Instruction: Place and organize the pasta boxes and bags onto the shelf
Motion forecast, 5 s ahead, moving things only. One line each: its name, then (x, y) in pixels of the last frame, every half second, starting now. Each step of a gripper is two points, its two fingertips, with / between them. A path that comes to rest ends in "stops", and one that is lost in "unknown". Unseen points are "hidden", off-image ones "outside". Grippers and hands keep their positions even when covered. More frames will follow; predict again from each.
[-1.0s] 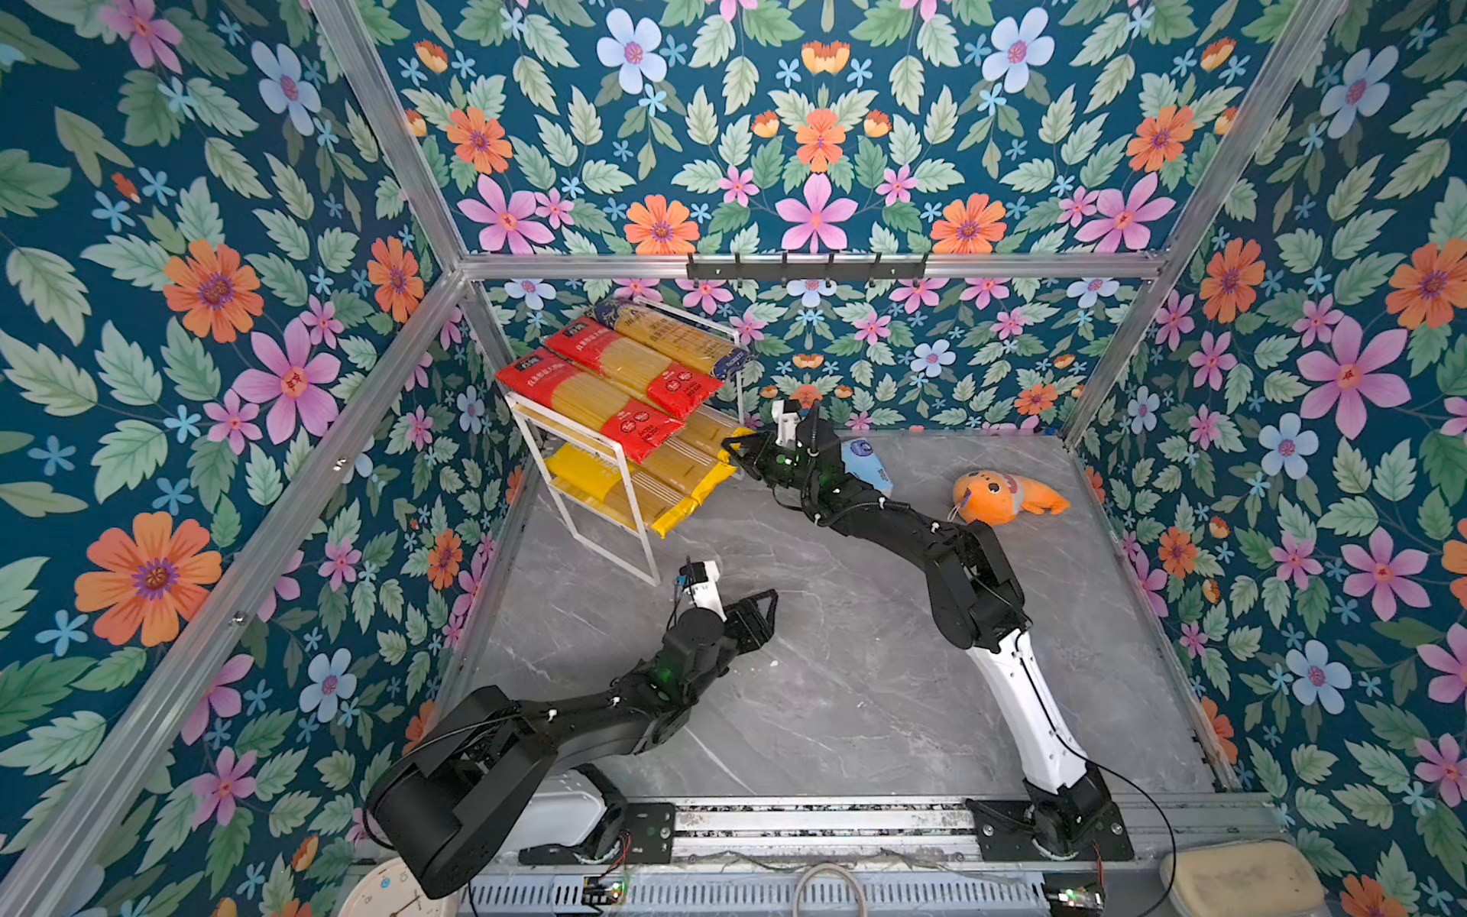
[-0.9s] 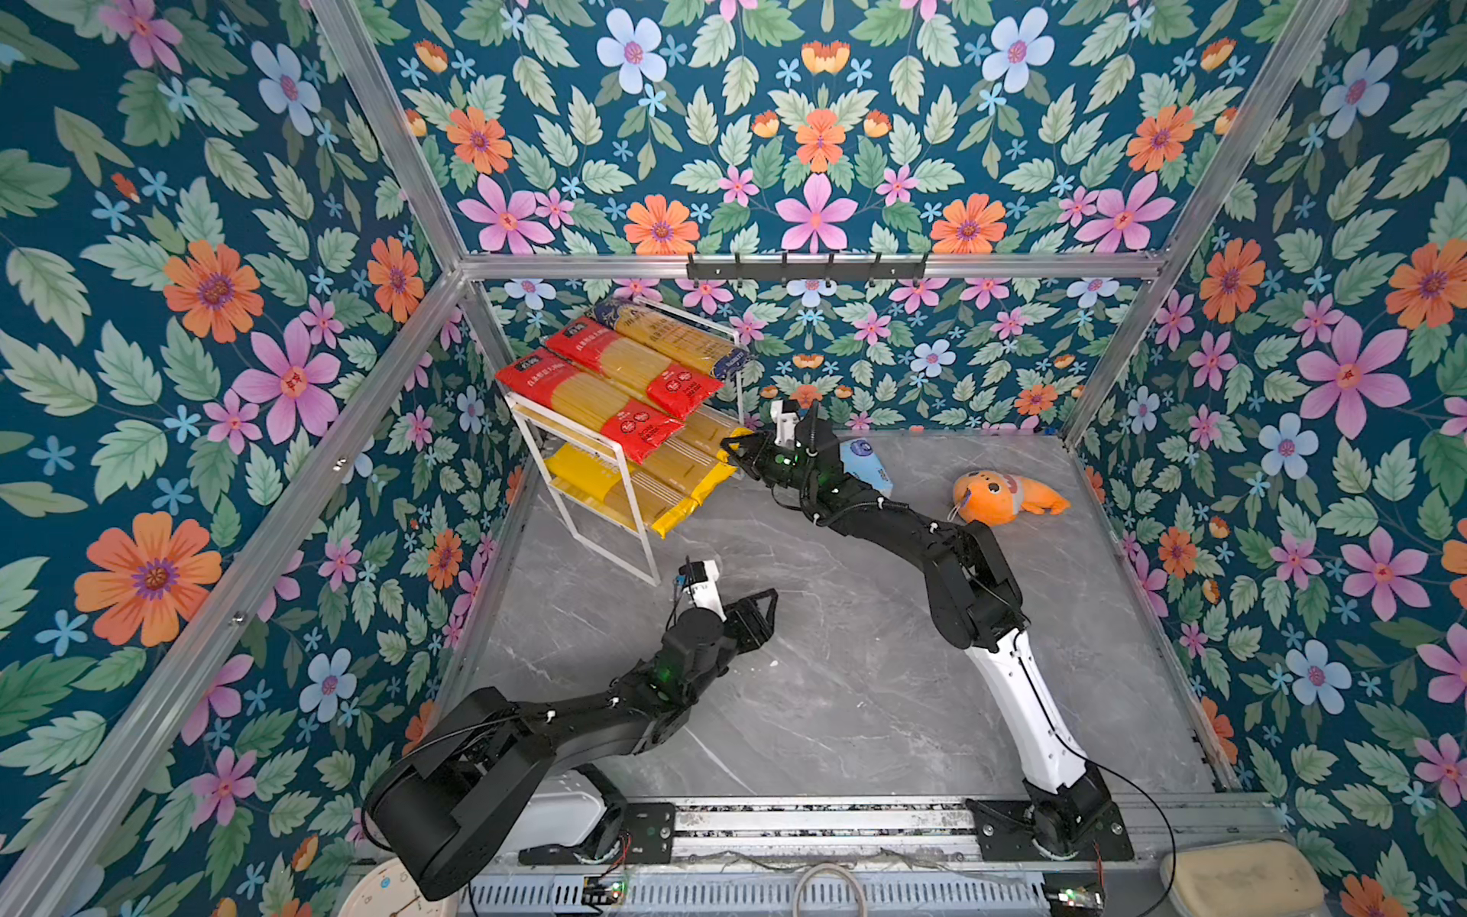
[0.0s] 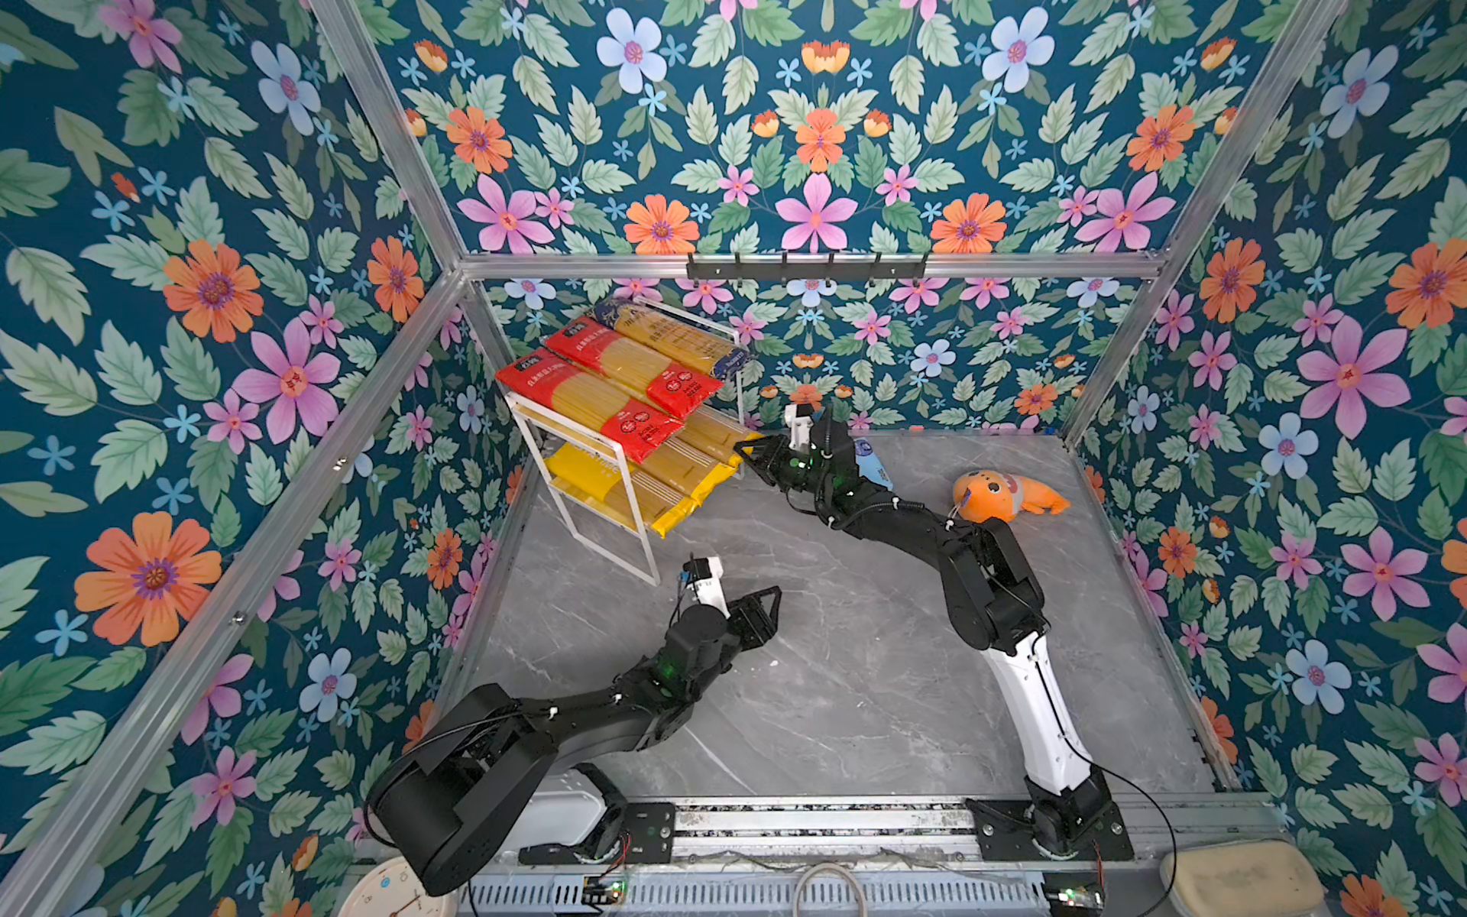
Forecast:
robot's left gripper: (754, 599)/(779, 591) (734, 594)/(765, 589) (684, 587)/(727, 584) (627, 586)/(675, 581) (568, 591)/(614, 574) (554, 603)/(599, 585) (570, 578)/(615, 565) (569, 563)/(613, 551) (571, 561)/(620, 550) stops
robot's right gripper: (738, 444)/(742, 449) (766, 452)/(775, 465) (847, 516)/(857, 527) (912, 535)/(937, 539) (1006, 557)/(1049, 569) (1031, 576)/(1072, 593) (1015, 580)/(1058, 594) (995, 568)/(1041, 578) (995, 555)/(1042, 565) stops

